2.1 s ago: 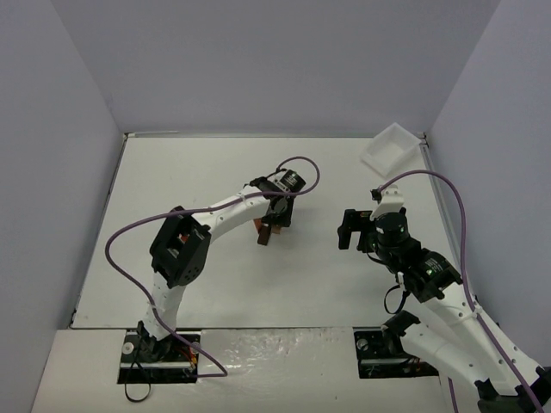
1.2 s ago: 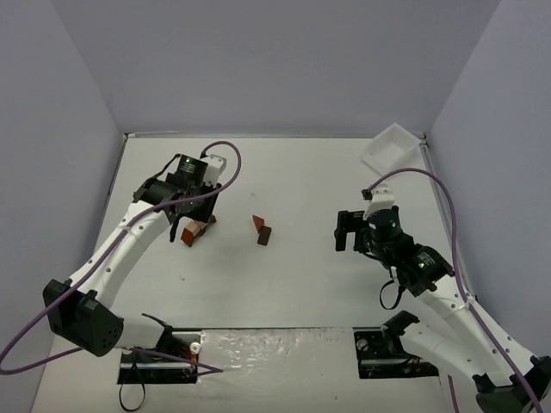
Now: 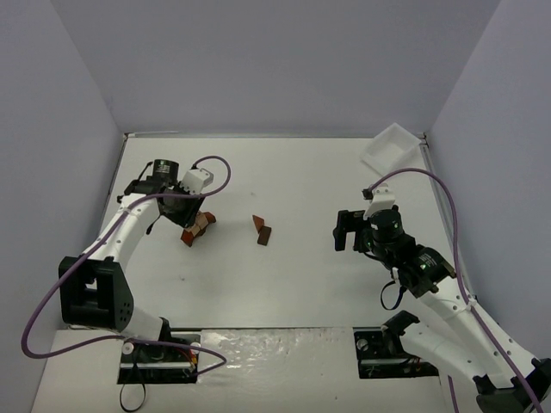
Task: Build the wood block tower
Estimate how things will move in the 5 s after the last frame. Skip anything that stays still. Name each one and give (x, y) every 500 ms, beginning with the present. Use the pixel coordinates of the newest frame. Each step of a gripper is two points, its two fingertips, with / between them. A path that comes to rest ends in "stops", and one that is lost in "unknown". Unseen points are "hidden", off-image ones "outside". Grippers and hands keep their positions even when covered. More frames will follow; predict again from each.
left gripper: (179, 223)/(189, 228) (180, 222)/(190, 228) (181, 222)/(191, 227) (182, 222)/(192, 228) (182, 223)/(193, 228) (182, 222)/(193, 228) (182, 222)/(193, 227) (182, 222)/(193, 227) (178, 214)/(193, 220) (194, 211)/(213, 217) (240, 221)/(266, 227)

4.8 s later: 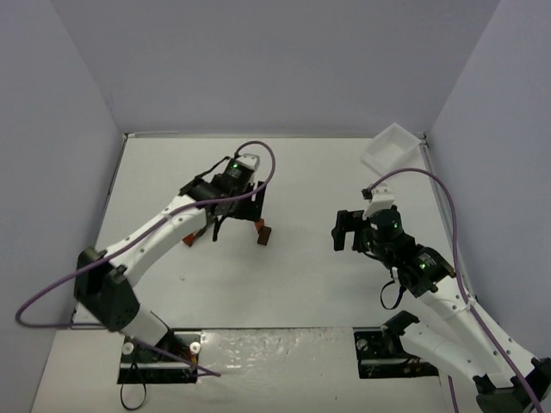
dark brown rectangular block: (264, 235) (264, 235) (265, 235) (265, 235) (265, 234) (253, 217) (198, 205) (191, 213) stops
left gripper: (236, 217)/(257, 221) (247, 227)/(278, 235) (250, 229)/(279, 236) (253, 230)/(278, 236) (255, 229)/(274, 234) (246, 215)/(260, 220) (191, 204)/(204, 210) (183, 211)/(196, 217) stops

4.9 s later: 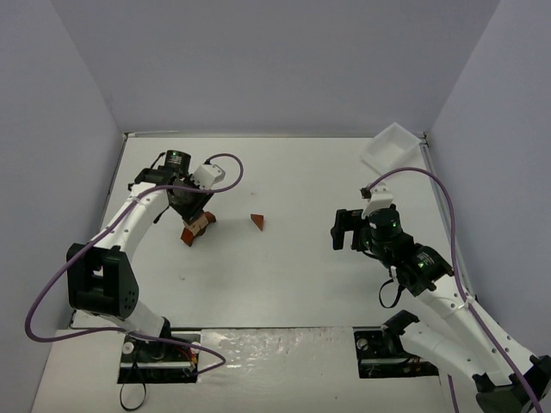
reddish triangular block: (257, 221) (257, 221) (257, 221) (257, 221) (257, 221) (257, 221) (257, 221) (257, 221) (255, 221) (252, 219) (245, 213)
left gripper: (184, 214)/(197, 219) (184, 214)/(197, 219) (184, 214)/(197, 219) (184, 214)/(197, 219) (184, 214)/(197, 219) (181, 213)/(199, 222) (177, 203)/(199, 209) (177, 206)/(202, 204) (181, 216)/(204, 213) (189, 218)/(211, 215) (212, 210)/(232, 206)
right gripper: (337, 249)/(356, 250) (337, 249)/(356, 250) (337, 249)/(356, 250) (337, 249)/(356, 250) (337, 249)/(356, 250) (336, 249)/(355, 250) (318, 244)/(336, 242) (279, 235)/(294, 230) (263, 231)/(272, 225) (254, 227)/(258, 219) (249, 220)/(252, 209)

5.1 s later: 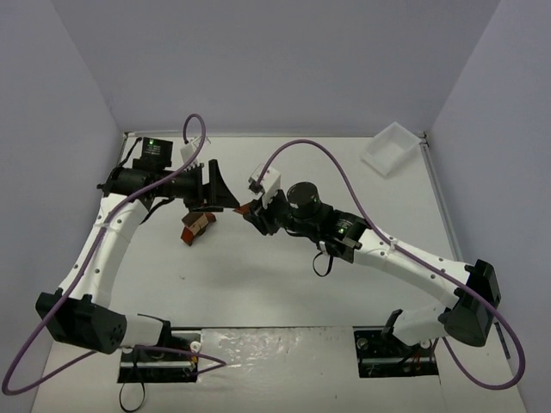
reddish triangular block: (244, 210) (244, 213) (244, 216) (247, 221) (252, 231) hidden (263, 256) stops
left gripper: (221, 210)/(239, 206) (234, 216)/(246, 210) (242, 219)/(251, 214) (243, 227)/(252, 222) (248, 245)/(256, 241) (258, 261)/(267, 259) (232, 254)/(268, 260) (242, 248)/(275, 256) (252, 256)/(276, 263) (255, 255)/(274, 260) (256, 252)/(272, 257)
right gripper: (246, 217)/(252, 206) (248, 221)/(253, 210) (249, 224)/(254, 212) (253, 234)/(263, 216) (276, 247)/(288, 234) (301, 252)/(320, 248) (310, 252)/(330, 252) (337, 234)/(358, 237) (344, 237)/(365, 239) stops

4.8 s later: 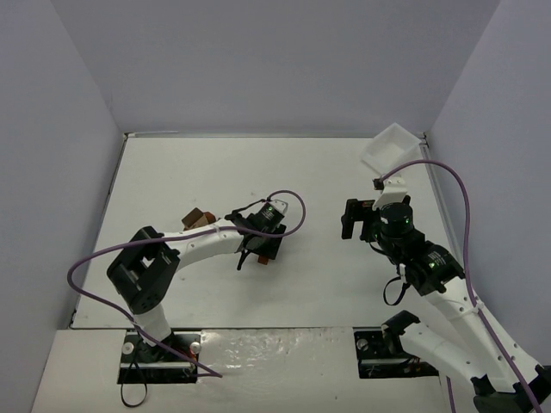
reddish triangular block: (263, 257) (263, 254) (263, 251) hidden hidden (185, 209) (186, 211) (188, 214) stops
left gripper: (257, 254)/(273, 259) (256, 250)/(271, 255) (248, 243)/(262, 248) (190, 215)/(202, 220) (174, 208)/(185, 213) (174, 210)/(185, 215) (176, 211)/(187, 216) (178, 213)/(189, 218) (180, 213)/(191, 219) stops

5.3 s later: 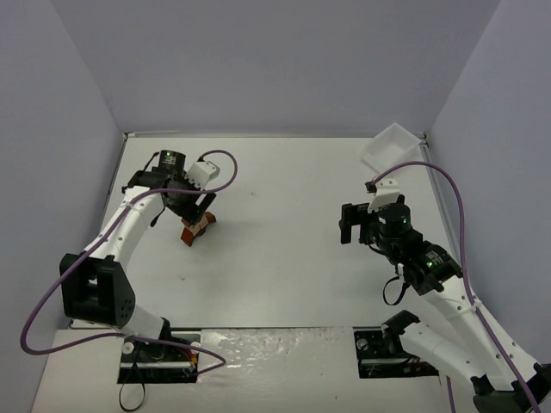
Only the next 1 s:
left gripper: (176, 212)/(196, 225) (119, 227)/(162, 225) (63, 242)/(129, 225)
right gripper: (344, 243)/(363, 244) (365, 236)/(385, 240) (386, 229)/(406, 236)

